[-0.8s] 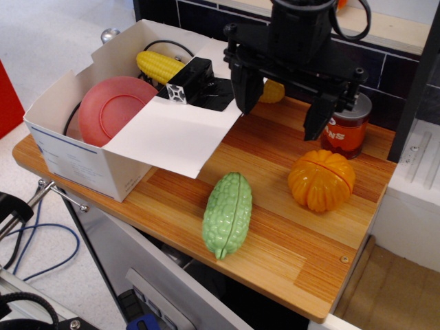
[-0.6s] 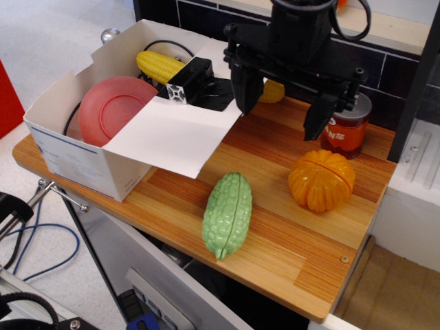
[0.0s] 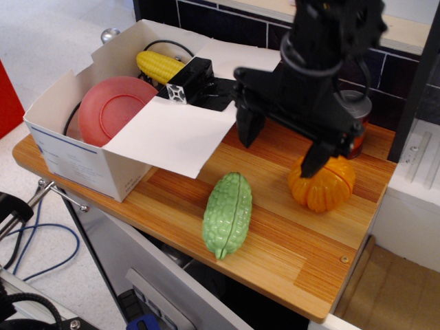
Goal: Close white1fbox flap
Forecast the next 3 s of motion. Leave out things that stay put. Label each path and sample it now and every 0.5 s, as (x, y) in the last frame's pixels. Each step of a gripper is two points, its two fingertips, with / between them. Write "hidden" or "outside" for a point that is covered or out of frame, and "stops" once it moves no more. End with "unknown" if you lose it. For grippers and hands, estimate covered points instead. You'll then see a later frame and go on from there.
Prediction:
white cardboard box flap: (199, 102) (199, 102) (195, 97) (183, 84) (163, 65) (137, 59) (121, 69)
black robot gripper: (246, 146)/(305, 177) (234, 168)/(285, 204) (219, 166)/(267, 204) (193, 133)/(239, 178) (150, 90)/(193, 140) (100, 86)/(136, 131) (74, 99)/(106, 135)

